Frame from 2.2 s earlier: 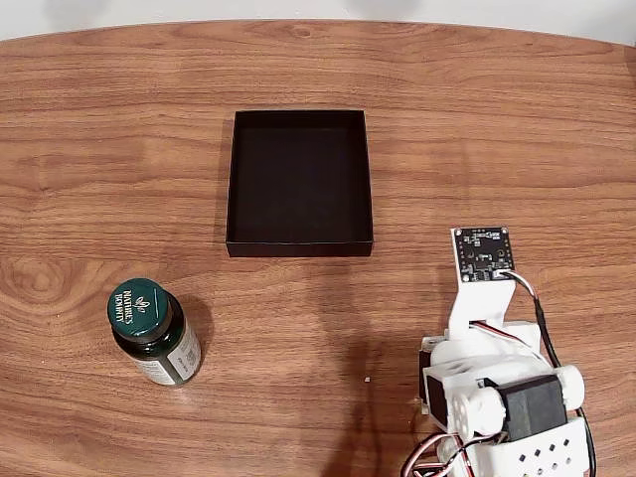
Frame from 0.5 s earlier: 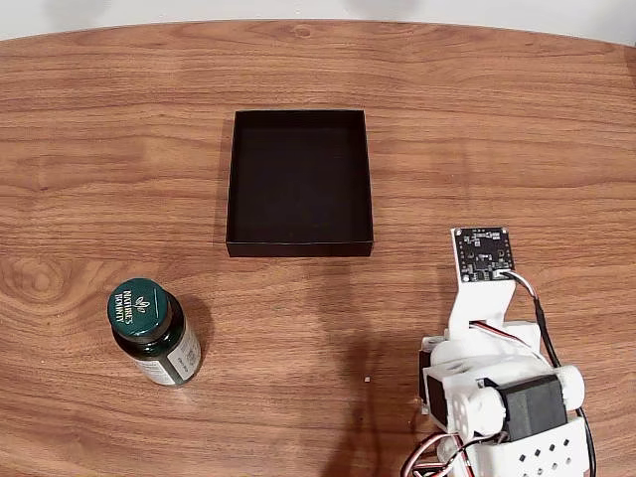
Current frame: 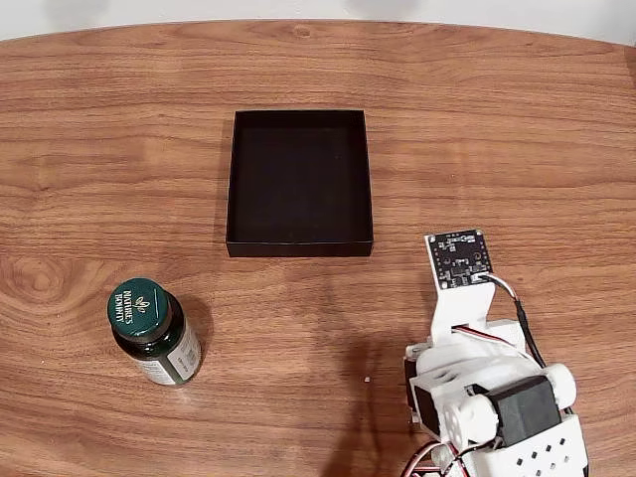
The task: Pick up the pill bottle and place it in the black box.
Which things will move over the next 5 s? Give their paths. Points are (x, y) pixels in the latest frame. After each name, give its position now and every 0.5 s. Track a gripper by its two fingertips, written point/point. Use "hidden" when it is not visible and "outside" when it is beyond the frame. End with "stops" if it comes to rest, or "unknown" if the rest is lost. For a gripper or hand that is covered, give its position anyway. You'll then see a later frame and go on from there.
gripper: (415, 242)/(415, 242) (417, 233)/(417, 233) (372, 210)/(372, 218) (302, 247)/(303, 253) (233, 253)/(235, 259) (199, 217)/(201, 248) (199, 216)/(204, 248) (194, 216)/(197, 246) (172, 225)/(181, 252) (161, 226)/(161, 264) (153, 225)/(152, 266)

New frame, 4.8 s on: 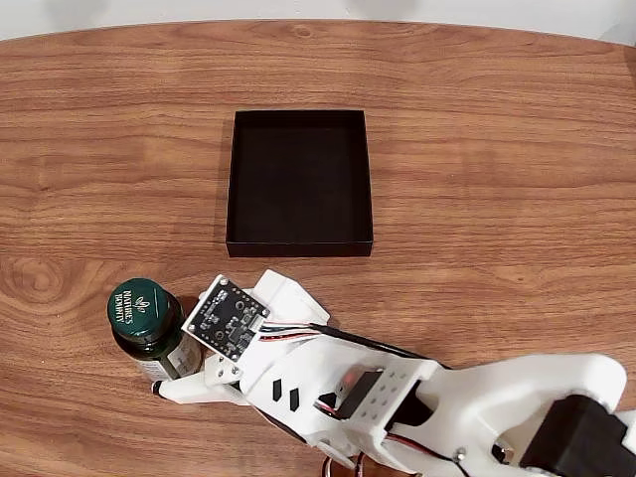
green pill bottle: (155, 333) (148, 324) (139, 308) (132, 305) (125, 302) (128, 270) (169, 220) (231, 172) (294, 124) (317, 124) (317, 142)
gripper: (159, 229)/(158, 270) (143, 208)/(139, 250) (123, 195)/(118, 234) (106, 206)/(104, 235) (101, 212)/(100, 234) (111, 179)/(106, 202) (185, 86)/(167, 107) (315, 20)/(296, 34) (349, 37)/(331, 48) (367, 49)/(352, 61) (361, 67)/(349, 80)

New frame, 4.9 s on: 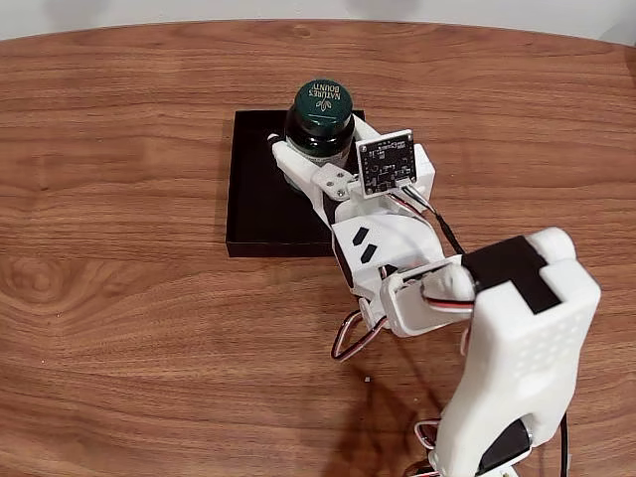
green pill bottle: (318, 138) (313, 156) (302, 152) (297, 153) stops
gripper: (362, 63)/(349, 75) (351, 81)/(340, 94) (342, 85)/(331, 97) (340, 90)/(324, 106) (336, 111)/(319, 141) (372, 108)/(355, 144) (408, 119)/(402, 139) (444, 144)/(444, 146) (453, 190)/(453, 190) (460, 233)/(460, 233) (466, 231)/(466, 231)

